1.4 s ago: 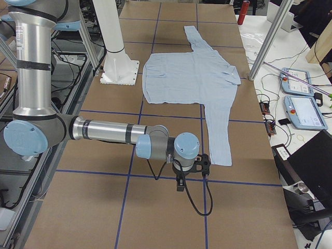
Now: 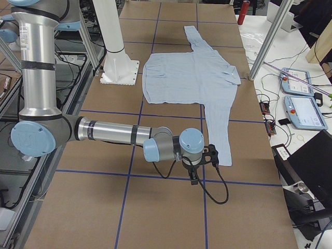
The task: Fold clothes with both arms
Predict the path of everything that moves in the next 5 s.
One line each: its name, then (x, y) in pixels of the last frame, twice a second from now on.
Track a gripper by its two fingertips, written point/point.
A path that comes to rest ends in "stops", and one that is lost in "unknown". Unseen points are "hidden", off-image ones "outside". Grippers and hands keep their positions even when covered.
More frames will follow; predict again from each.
robot's right gripper: (189, 162)/(193, 180) (200, 159)/(203, 176) (210, 151)/(216, 166) (212, 149)/(217, 163) (213, 153)/(218, 167) (212, 156)/(216, 170) (215, 155)/(217, 163) (214, 155)/(217, 163) (213, 157)/(215, 165) (216, 160)/(216, 161) (223, 142)/(223, 143)

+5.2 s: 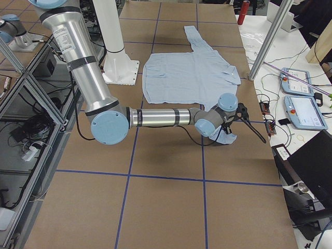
robot's left gripper: outside outside outside outside outside/(191, 0) outside/(192, 0) outside/(194, 1) (193, 6)/(193, 11) (186, 16)/(188, 20) (185, 21)/(187, 25) (184, 24)/(185, 27)
robot's right gripper: (224, 129)/(224, 129) (217, 89)/(218, 89) (214, 58)/(214, 58) (209, 51)/(209, 51) (205, 55)/(205, 55) (201, 47)/(204, 54) (205, 50)/(207, 59) (210, 63)/(213, 72) (209, 73)/(213, 83) (204, 80)/(208, 90) (204, 81)/(208, 91)

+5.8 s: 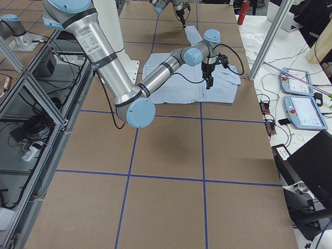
robot's left gripper: (183, 25)/(184, 27) (184, 26)/(184, 27) (184, 27)/(184, 27) (193, 29)/(193, 29) (205, 33)/(205, 33) (209, 45)/(209, 45) (207, 53)/(207, 53) (204, 58)/(204, 58) (197, 64)/(197, 64) (199, 71)/(199, 71) (188, 81)/(189, 82)
robot's right gripper: (204, 79)/(208, 89) (204, 78)/(208, 89) (203, 79)/(207, 89) (199, 87)/(203, 98) (195, 95)/(199, 105) (192, 98)/(195, 109) stops

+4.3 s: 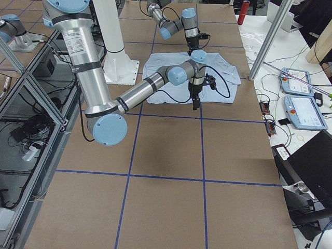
robot's left gripper: (197, 66)/(197, 66) (195, 77)/(195, 77) (185, 81)/(187, 82) (186, 70)/(190, 71) (183, 52)/(185, 54) (179, 42)/(181, 44) stops
robot's right gripper: (191, 99)/(195, 110) (191, 99)/(194, 109) (191, 98)/(195, 109) (192, 97)/(195, 108) (184, 86)/(185, 97) (161, 84)/(161, 95) (152, 95)/(151, 105) (152, 95)/(151, 105) (152, 96)/(152, 106) (152, 98)/(152, 106) (152, 100)/(152, 105)

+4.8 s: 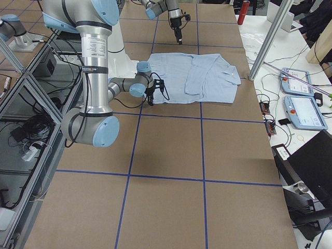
robot's left gripper: (179, 43)/(181, 45) (179, 43)/(181, 45) (179, 43)/(181, 45) (179, 42)/(181, 45) (178, 43)/(180, 46) (167, 46)/(169, 50) (158, 48)/(159, 53) (153, 50)/(154, 55) (155, 50)/(156, 55) (156, 52)/(157, 57) (156, 52)/(157, 57)
robot's right gripper: (152, 99)/(152, 105) (152, 101)/(152, 105) (152, 102)/(152, 104) (152, 102)/(152, 102) (152, 96)/(152, 96) (153, 94)/(153, 94) (153, 92)/(153, 92) (154, 92)/(154, 92) stops

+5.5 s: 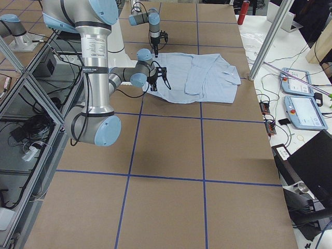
light blue long-sleeved shirt: (190, 78) (190, 78) (190, 78) (190, 78) (190, 78) (190, 77) (191, 77) (192, 78) (194, 78) (194, 78) (197, 78)
robot's left gripper: (156, 52)/(156, 57) (155, 52)/(156, 57) (155, 53)/(156, 57) (155, 53)/(156, 57) (155, 54)/(156, 56) (155, 53)/(155, 53) (158, 51)/(158, 51) (159, 51)/(159, 51) (159, 50)/(159, 51) (160, 50)/(160, 50) (163, 49)/(163, 49)
robot's right gripper: (156, 91)/(156, 91) (156, 91)/(156, 91) (156, 91)/(156, 91) (156, 91)/(156, 91) (157, 92)/(157, 92) (158, 92)/(158, 92) (159, 92)/(159, 92) (161, 93)/(161, 93) (163, 95)/(163, 95) (164, 95)/(164, 95) (167, 94)/(167, 94)

